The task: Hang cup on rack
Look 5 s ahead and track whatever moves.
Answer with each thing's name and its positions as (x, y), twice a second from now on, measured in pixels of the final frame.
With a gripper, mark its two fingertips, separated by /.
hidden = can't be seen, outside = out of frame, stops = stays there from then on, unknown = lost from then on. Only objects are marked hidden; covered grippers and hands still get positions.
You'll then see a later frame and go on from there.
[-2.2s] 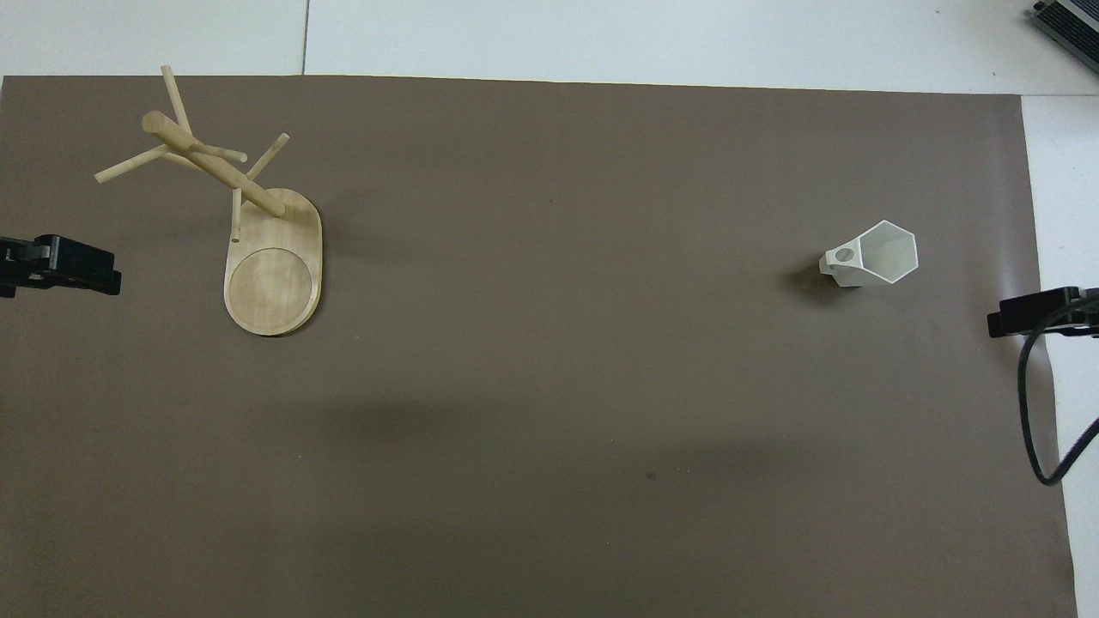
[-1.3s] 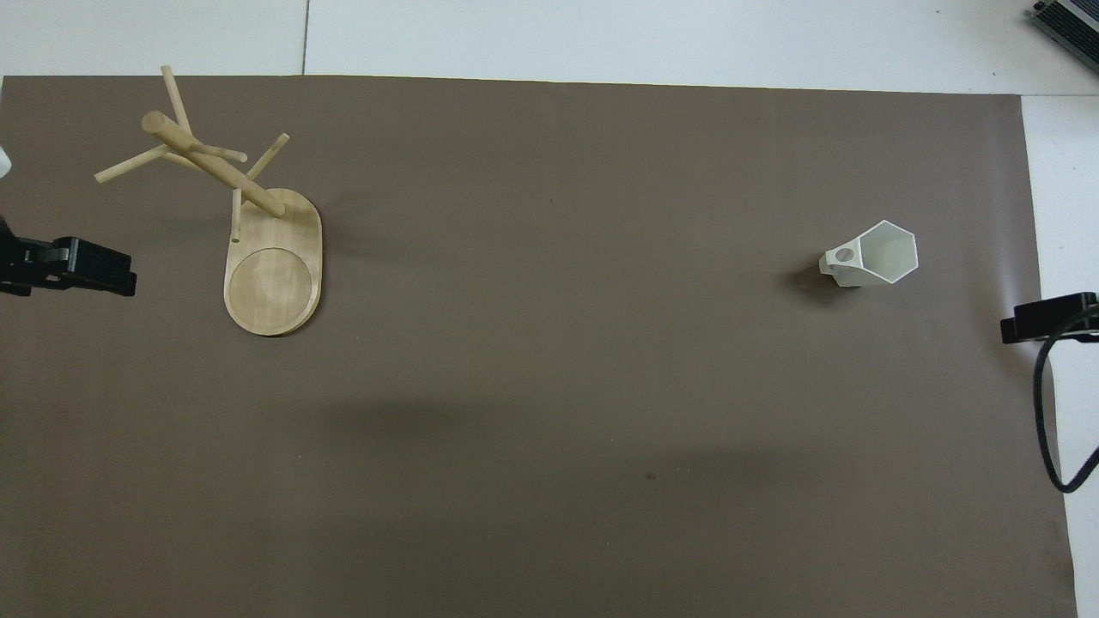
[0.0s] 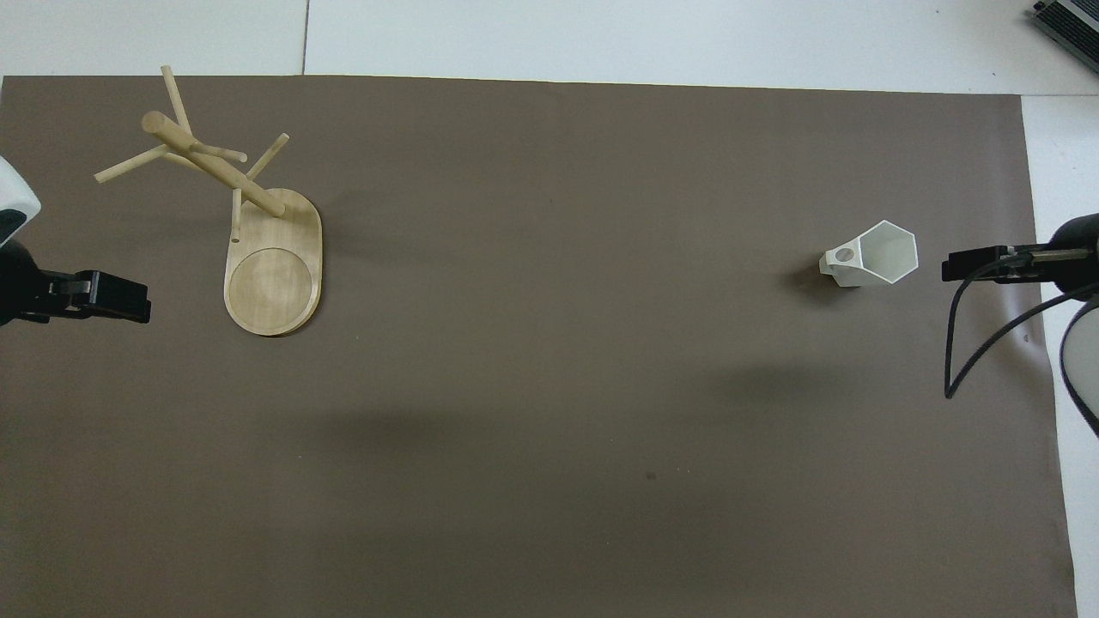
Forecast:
robot's right gripper: (1036, 275)/(954, 275) (983, 251)/(911, 251) (977, 253)/(910, 254) (957, 265)/(895, 267) (945, 261)/(891, 263) (938, 260)/(894, 261) (942, 255)/(905, 256) (940, 259)/(906, 260) (933, 260)/(913, 261) (926, 258)/(923, 258) (939, 260)/(936, 259)

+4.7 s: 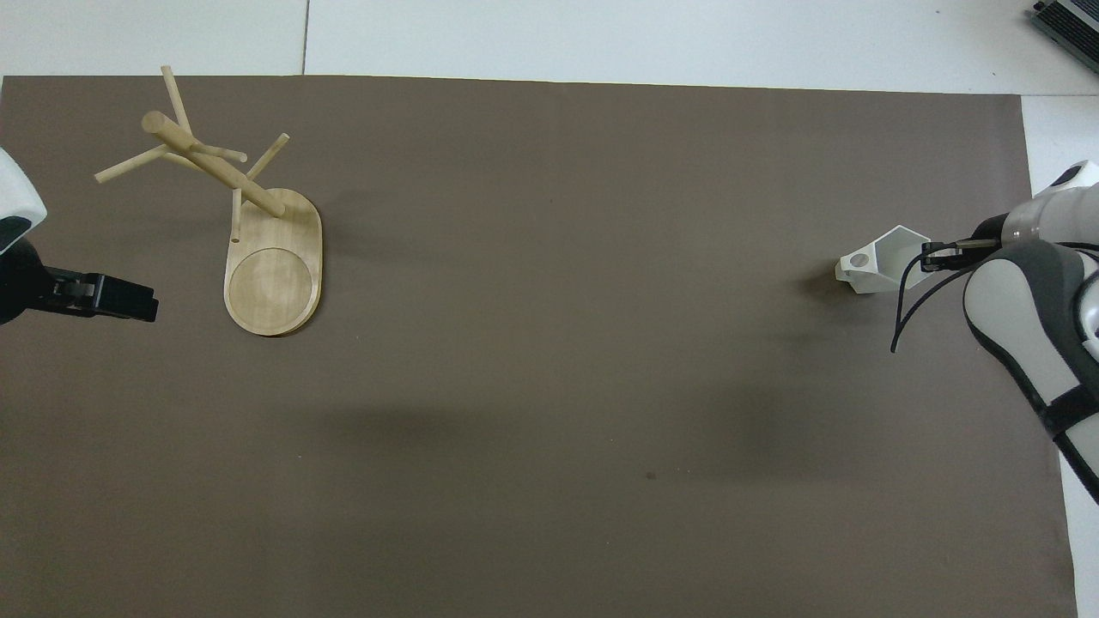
white faceted cup: (886, 261) (892, 257) (826, 225) (746, 210) (671, 212) (629, 224) (463, 223) (430, 234) (395, 253) (400, 248) (403, 242)
robot's left gripper: (148, 309)/(55, 301) (151, 309)/(58, 300) (150, 306)/(59, 293) (145, 311)/(59, 283) (137, 323)/(74, 279) (161, 327)/(124, 256) (251, 323)/(224, 245) (337, 324)/(311, 245) (367, 331)/(349, 248) (373, 324)/(352, 239) (382, 310)/(357, 224)
robot's right gripper: (927, 262)/(924, 262) (941, 257)/(938, 257) (881, 230)/(879, 230) (798, 213)/(796, 213) (724, 217)/(722, 217) (640, 232)/(637, 231) (509, 238)/(506, 237) (486, 254)/(483, 254) (457, 269)/(454, 268) (462, 264)/(459, 263) (468, 252)/(465, 251)

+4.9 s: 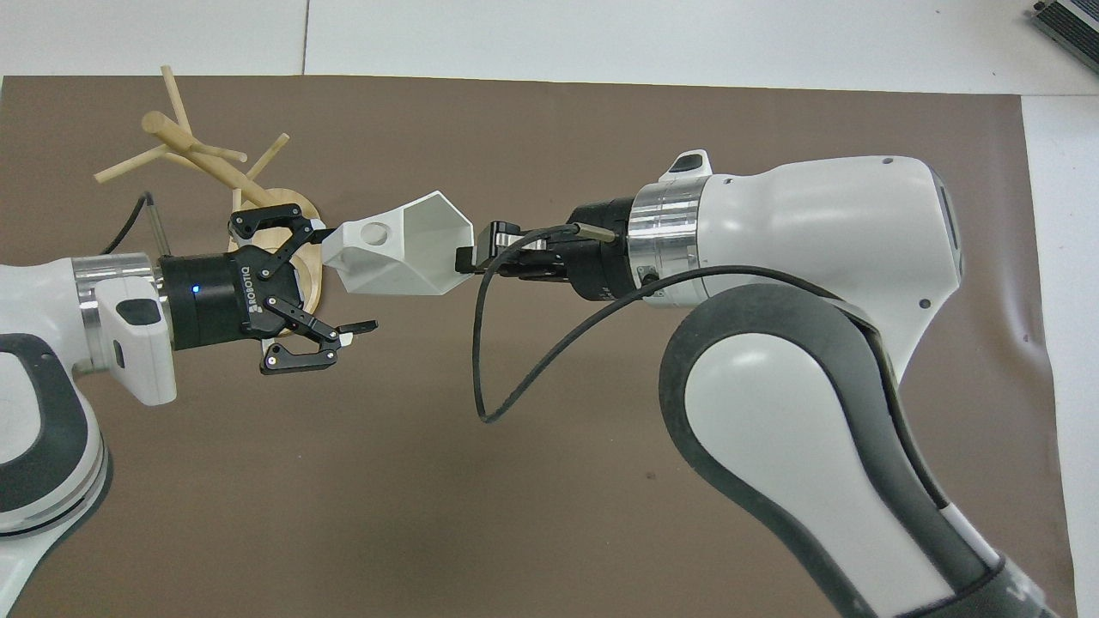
white faceted cup: (402, 245) (407, 233) (407, 233) (407, 233) (407, 233) (407, 233) (408, 235) (409, 235) (402, 227) (399, 223) (350, 194)
robot's left gripper: (381, 311)/(357, 226) (381, 303)/(355, 217) (399, 285)/(376, 200) (406, 292)/(386, 205) (399, 291)/(378, 202) (399, 291)/(378, 202) (403, 281)/(387, 213) (404, 282)/(387, 214) (397, 276)/(379, 211) (365, 253)/(339, 192) (337, 227)/(293, 182)
robot's right gripper: (467, 254)/(464, 253) (468, 251)/(466, 250) (468, 251)/(466, 250) (468, 251)/(466, 251) (469, 251)/(467, 250) (469, 250)/(467, 250) (470, 250)/(468, 249) (471, 250)/(468, 249) (494, 246)/(455, 234) (545, 227)/(484, 205) (693, 171)/(628, 159)

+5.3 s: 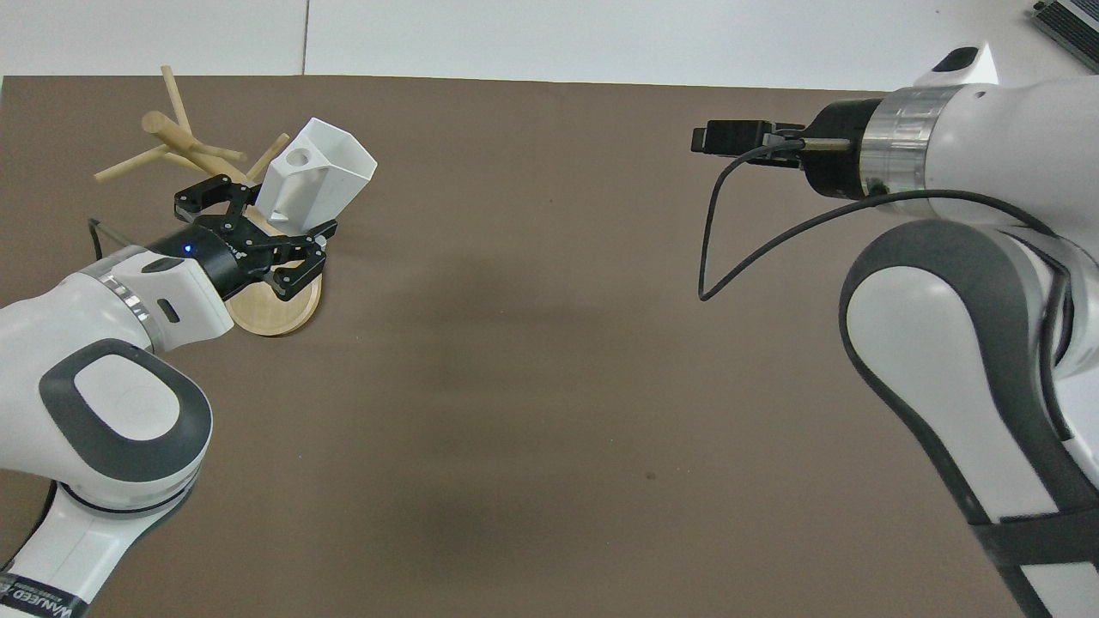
white faceted cup: (318, 175) (321, 175) (322, 175) (284, 156) (259, 152) (250, 151) (241, 152) (234, 154) (243, 161) stops
robot's left gripper: (331, 221)/(282, 184) (348, 220)/(298, 195) (336, 210)/(286, 189) (306, 196)/(254, 177) (285, 192)/(233, 176) (279, 189)/(228, 178) (262, 189)/(212, 180) (267, 188)/(218, 184) (273, 191)/(213, 186) (270, 189)/(207, 185) (246, 191)/(185, 181)
robot's right gripper: (768, 150)/(701, 140) (908, 179)/(826, 184) (966, 202)/(879, 207) (1027, 221)/(933, 222) (1082, 243)/(989, 235) stops

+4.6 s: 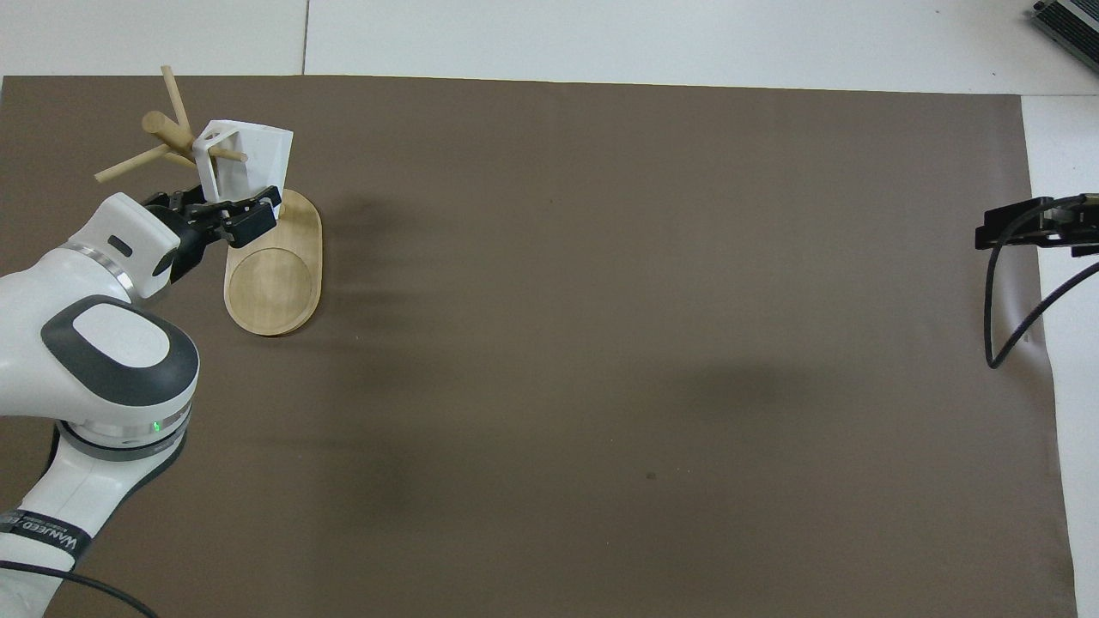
robot's left gripper: (272, 190)/(210, 186) (239, 192)/(178, 182) (239, 202)/(180, 190) (233, 246)/(178, 234) (177, 278)/(118, 265) (144, 271)/(66, 266) (162, 281)/(72, 271) (161, 283)/(71, 273) (135, 280)/(43, 273) (106, 273)/(8, 265) (102, 273)/(5, 267)

